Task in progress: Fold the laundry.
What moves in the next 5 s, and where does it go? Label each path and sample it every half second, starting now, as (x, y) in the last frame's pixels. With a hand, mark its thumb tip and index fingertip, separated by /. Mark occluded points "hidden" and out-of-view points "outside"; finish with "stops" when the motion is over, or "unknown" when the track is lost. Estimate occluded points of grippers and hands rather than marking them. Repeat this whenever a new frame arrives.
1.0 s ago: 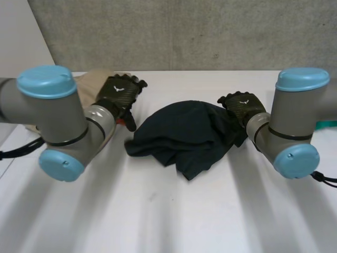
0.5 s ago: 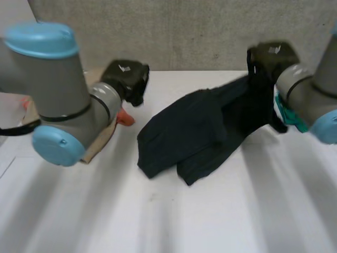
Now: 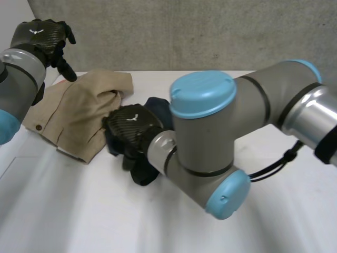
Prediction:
dark navy shorts: (150, 139) (157, 140) (163, 141) (163, 142) (160, 142) (163, 140) (181, 131) (175, 159) stops
khaki shorts: (79, 112) (79, 112) (79, 112) (79, 112) (79, 112) (79, 112) (79, 112) (77, 111) (65, 107) (53, 104) (50, 104)
orange garment: (86, 105) (86, 105) (86, 105) hidden hidden hidden hidden (85, 105) (78, 103) (72, 101) (71, 100)
left robot hand: (73, 79)/(73, 42) (103, 115)/(105, 88) (133, 151)/(136, 135) (142, 140)/(147, 126) (147, 117)/(153, 104) (154, 108)/(161, 94) (157, 110)/(165, 90) (112, 117)/(126, 75) (92, 101)/(102, 73) (72, 86)/(77, 71) (76, 123)/(95, 86)
right robot hand: (126, 167)/(108, 136) (154, 170)/(148, 135) (182, 174)/(188, 133) (182, 177)/(192, 138) (175, 180)/(187, 145) (184, 162)/(189, 140) (233, 109)/(225, 94) (239, 158)/(229, 143) (239, 157)/(229, 141) (238, 156)/(228, 139) (233, 141)/(224, 123)

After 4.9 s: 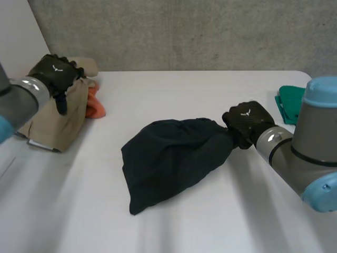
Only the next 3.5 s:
dark navy shorts: (174, 158) (176, 151) (175, 144) (180, 84) (177, 77) (179, 152) (177, 75) (174, 91)
left robot hand: (63, 112)/(84, 75) (131, 166)/(141, 132) (144, 153)/(150, 130) outside (122, 115)/(128, 102) (111, 172)/(119, 158) outside (124, 95)/(130, 82)
right robot hand: (235, 143)/(225, 124) (224, 131)/(217, 115) (220, 128)/(215, 115) outside (223, 138)/(213, 120) (245, 177)/(235, 161) outside (237, 94)/(231, 80)

